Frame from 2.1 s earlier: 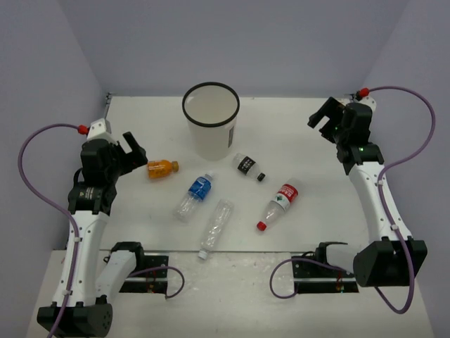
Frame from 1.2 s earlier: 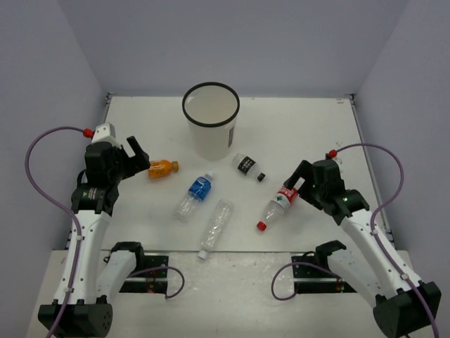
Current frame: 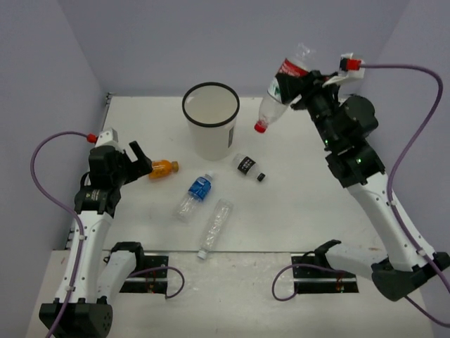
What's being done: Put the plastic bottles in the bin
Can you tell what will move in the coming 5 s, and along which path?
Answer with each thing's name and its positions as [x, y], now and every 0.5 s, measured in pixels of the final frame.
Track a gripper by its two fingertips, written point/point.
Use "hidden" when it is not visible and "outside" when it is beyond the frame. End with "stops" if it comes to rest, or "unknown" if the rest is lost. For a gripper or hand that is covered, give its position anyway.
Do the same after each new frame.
red-label plastic bottle: [285, 86] [249, 65] [211, 110] [204, 119] [204, 119] [204, 119] [204, 119] [207, 116] [208, 115] [206, 119] [206, 120]
small orange bottle: [162, 168] [162, 168] [162, 168] [162, 168] [158, 152] [151, 126] [175, 71] [205, 75] hidden hidden hidden
robot's left gripper: [126, 170]/[150, 161] [125, 176]/[145, 160] [132, 183]/[148, 164] [145, 184]/[156, 162] [154, 176]/[160, 158] [144, 142]/[151, 128] [184, 53]/[199, 48] [192, 67]/[218, 68] [158, 97]/[186, 97] [161, 159]/[185, 154] [153, 165]/[177, 158]
robot's right gripper: [279, 73]/[293, 74] [211, 45]/[226, 39] [215, 62]/[242, 50] [270, 123]/[296, 124] [287, 153]/[307, 158] [288, 166]/[307, 175] [282, 170]/[304, 178] [276, 170]/[301, 173] [248, 164]/[267, 152] [240, 171]/[256, 157] [251, 177]/[259, 169]

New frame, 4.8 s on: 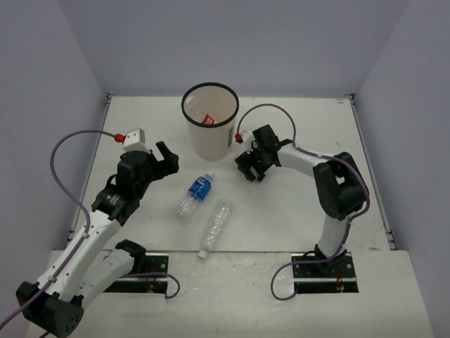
small black-label bottle: [248, 166] [257, 163] [254, 111] [217, 120] [216, 122] [216, 123] [216, 123] [216, 123] [216, 123] hidden hidden
blue-label plastic bottle: [195, 196] [195, 196] [195, 196] [195, 196] [195, 196] [194, 192] [188, 170] [205, 97] [223, 84] [217, 100] [214, 106]
robot's left gripper: [153, 163]/[177, 156] [157, 168]/[180, 161] [168, 179]/[190, 174] [176, 188]/[197, 184] [181, 195]/[202, 194] [185, 197]/[200, 198] [172, 178]/[188, 176] [182, 90]/[200, 92] [209, 88]/[228, 95] [190, 81]/[217, 88] [146, 146]/[173, 140]
robot's right gripper: [247, 178]/[262, 164] [259, 175]/[264, 171] [250, 85]/[258, 83] [207, 101]/[232, 92] [233, 109]/[261, 103] [267, 163]/[292, 162] [275, 181]/[298, 184] [274, 189]/[296, 190] [271, 198]/[292, 197] [258, 204]/[278, 202] [214, 218]/[238, 217]

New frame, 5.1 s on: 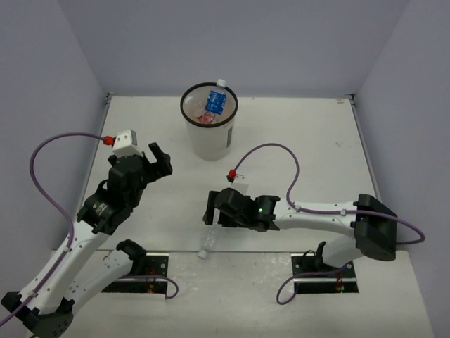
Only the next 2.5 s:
blue-label plastic bottle: [214, 106] [214, 106] [214, 106] [214, 106] [214, 110] [212, 121]
clear unlabelled bottle: [216, 227] [216, 226] [221, 146] [200, 50] [193, 92] [196, 106]
robot's left gripper: [142, 162]/[168, 155] [141, 169]/[166, 161] [143, 169]/[167, 159] [154, 167]/[177, 158] stops
robot's right gripper: [205, 217]/[229, 219] [211, 216]/[224, 219] [215, 125]/[229, 124] [183, 37]/[200, 29] [180, 97]/[199, 88] [197, 80]/[224, 72]

